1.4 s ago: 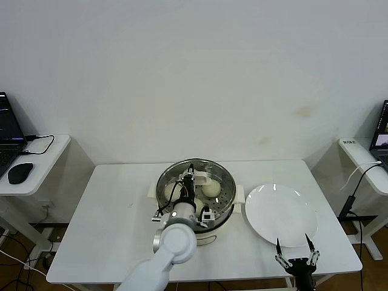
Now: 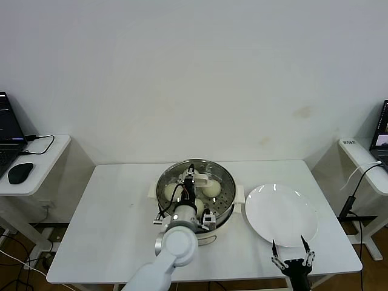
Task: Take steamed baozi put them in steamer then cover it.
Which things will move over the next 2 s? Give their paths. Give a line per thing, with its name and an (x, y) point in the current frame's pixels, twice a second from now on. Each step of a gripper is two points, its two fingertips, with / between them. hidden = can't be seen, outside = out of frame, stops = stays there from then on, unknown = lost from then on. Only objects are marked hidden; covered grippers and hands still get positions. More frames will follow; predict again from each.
robot's left gripper: (194, 164)/(195, 169) (188, 164)/(191, 180) (159, 173)/(175, 192) (110, 202)/(139, 209) (100, 231)/(128, 231)
robot's right gripper: (304, 237)/(278, 240) (303, 238)/(276, 242) (304, 238)/(277, 242) (301, 242)/(275, 246) (297, 245)/(271, 250)

